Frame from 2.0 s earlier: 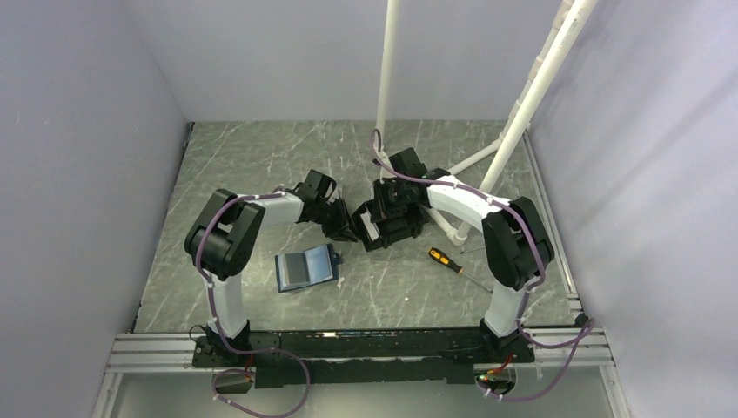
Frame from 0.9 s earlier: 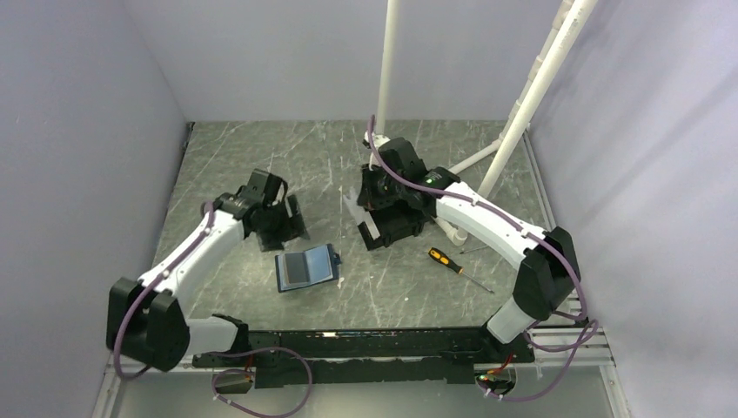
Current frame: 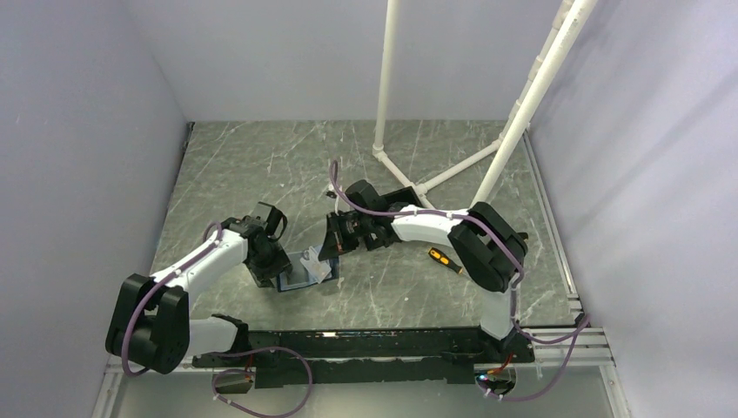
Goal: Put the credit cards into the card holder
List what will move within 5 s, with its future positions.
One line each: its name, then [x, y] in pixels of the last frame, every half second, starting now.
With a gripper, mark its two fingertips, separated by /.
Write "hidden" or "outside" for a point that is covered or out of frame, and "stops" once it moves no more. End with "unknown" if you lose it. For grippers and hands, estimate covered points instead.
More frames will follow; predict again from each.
silver credit card: [317, 264] [318, 267] [317, 269] [313, 265] [310, 262] [307, 264] [305, 265] [297, 269] stops
robot's left gripper: [273, 285]/[287, 276] [274, 284]/[287, 276] [274, 284]/[287, 276] [275, 284]/[287, 276] [278, 284]/[289, 276] [281, 283]/[291, 276] [266, 293]/[282, 278] [270, 289]/[271, 288] [275, 288]/[276, 287] [269, 288]/[279, 279] [259, 275]/[278, 258]
robot's right gripper: [320, 258]/[320, 258] [323, 259]/[323, 259] [323, 263]/[323, 263] [319, 260]/[319, 260] [317, 256]/[317, 256] [313, 257]/[313, 257] [313, 259]/[314, 260] [306, 261]/[306, 261] [295, 266]/[295, 266] [294, 265]/[305, 262] [336, 216]/[358, 205]

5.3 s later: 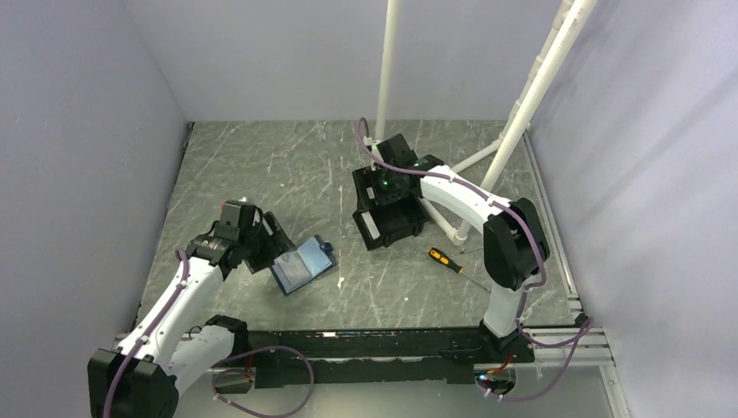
robot's left gripper: [275, 261]/[295, 247] [321, 246]/[332, 240] [351, 236]/[354, 234] [359, 237]/[362, 236] stops
robot's right gripper: [358, 209]/[382, 201] [363, 220]/[381, 217] [365, 223]/[379, 222] [364, 225]/[376, 224] [367, 223]/[375, 223] [370, 222]/[372, 222] [370, 217]/[388, 214] [383, 220]/[411, 214] [365, 218]/[383, 216] [368, 228]/[390, 225] [388, 215]/[415, 206]

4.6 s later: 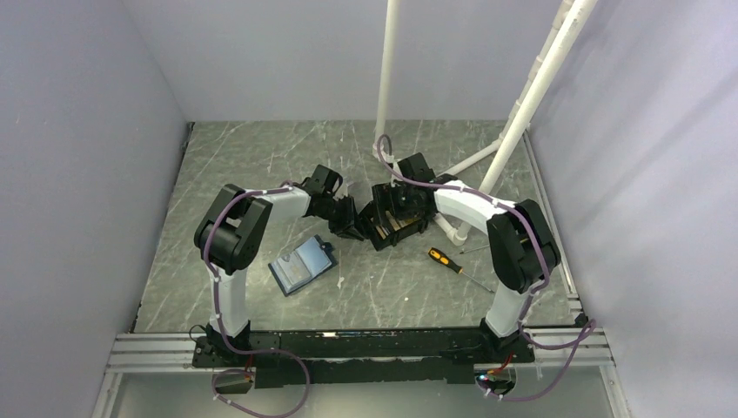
gold credit card: [399, 218] [403, 217] [407, 215] [411, 211] [394, 213] [383, 217] [378, 222] [375, 224] [374, 223] [374, 222] [375, 217]
robot's right gripper: [375, 223]/[399, 218] [389, 218]/[415, 208] [404, 210]/[409, 208] [409, 198]/[409, 198] [392, 201]/[393, 201] [381, 210]/[382, 210] [367, 219]/[375, 218] [365, 225]/[375, 224] [368, 225]/[373, 224] [367, 222]/[371, 222] [373, 217]/[375, 217]

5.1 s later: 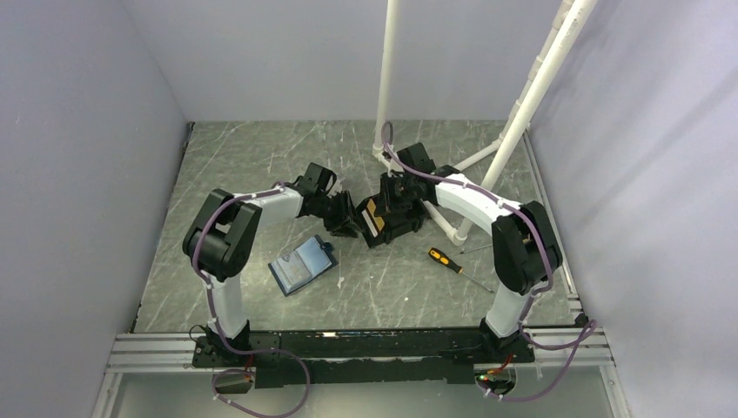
gold credit card: [376, 215] [374, 192] [333, 186] [321, 188] [304, 214] [301, 246] [299, 267] stops
robot's left gripper: [356, 235]/[365, 230] [324, 208]/[336, 199] [322, 206]/[327, 200] [319, 191]/[320, 190] [297, 225]/[297, 225] [294, 258]/[294, 258] [298, 268]/[298, 268] stops
robot's right gripper: [375, 214]/[376, 214] [375, 191]/[375, 191] [337, 183]/[337, 183] [328, 184]/[329, 184] [315, 210]/[321, 209] [312, 252]/[316, 251] [322, 258]/[325, 258] stops

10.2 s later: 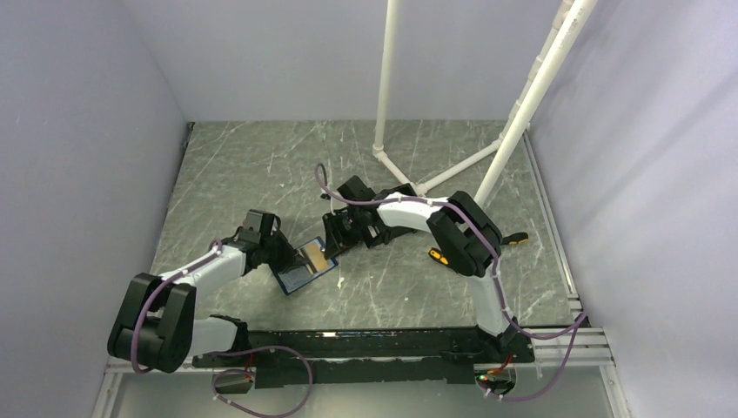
robot's left gripper: [305, 262]/[305, 262] [310, 261]/[310, 261] [298, 268]/[306, 261] [290, 266]/[298, 260] [302, 262]/[307, 258] [306, 271]/[306, 271] stops
robot's right gripper: [326, 257]/[331, 255] [330, 254]/[335, 252] [328, 247]/[338, 244] [303, 251]/[310, 249] [320, 256]/[325, 254] [320, 261]/[327, 260] [320, 263]/[326, 262] [320, 263]/[326, 262] [319, 264]/[325, 263] [322, 266]/[328, 266] [323, 268]/[329, 267]

